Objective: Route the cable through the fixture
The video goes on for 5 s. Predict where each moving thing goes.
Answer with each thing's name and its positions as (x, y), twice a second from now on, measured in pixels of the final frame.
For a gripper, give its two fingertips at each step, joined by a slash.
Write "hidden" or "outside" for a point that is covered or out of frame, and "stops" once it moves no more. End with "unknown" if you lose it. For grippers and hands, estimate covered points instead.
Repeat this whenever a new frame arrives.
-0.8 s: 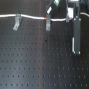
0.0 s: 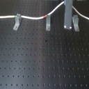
white cable with colored marks: (46, 16) (46, 14) (47, 12) (47, 10) (43, 10) (40, 9) (34, 8) (42, 12) (48, 14) (49, 14) (49, 14)
robot gripper: (66, 5)/(67, 4) (67, 5)/(67, 3) (68, 4)/(68, 3) (68, 3)/(69, 3) outside outside outside outside outside outside (69, 3)/(70, 2)

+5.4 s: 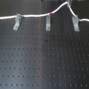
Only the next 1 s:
white cable with colored marks: (48, 14) (46, 14) (45, 14)
robot gripper: (68, 7)/(69, 6) (68, 12)/(69, 10) (68, 15)/(69, 13)

